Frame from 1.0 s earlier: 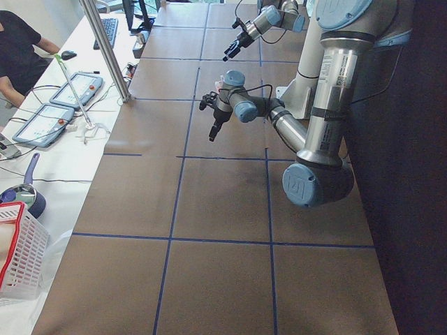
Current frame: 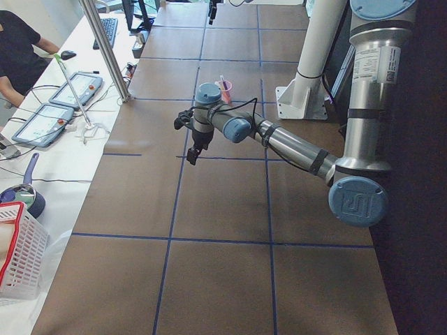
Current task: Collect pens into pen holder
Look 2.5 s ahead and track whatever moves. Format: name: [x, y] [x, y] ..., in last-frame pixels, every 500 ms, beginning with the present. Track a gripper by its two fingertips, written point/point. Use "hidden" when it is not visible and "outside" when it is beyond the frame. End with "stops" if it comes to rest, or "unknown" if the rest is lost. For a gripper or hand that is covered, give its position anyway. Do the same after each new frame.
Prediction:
robot's left gripper: [194, 164]/[205, 150] [192, 191]/[205, 174] [203, 214]/[214, 193] [210, 221]/[217, 197] [208, 225]/[213, 201] [203, 231]/[209, 207]
robot's right gripper: [210, 26]/[209, 19] [213, 10]/[211, 5] [219, 3]/outside [223, 1]/outside [225, 2]/outside [230, 1]/outside

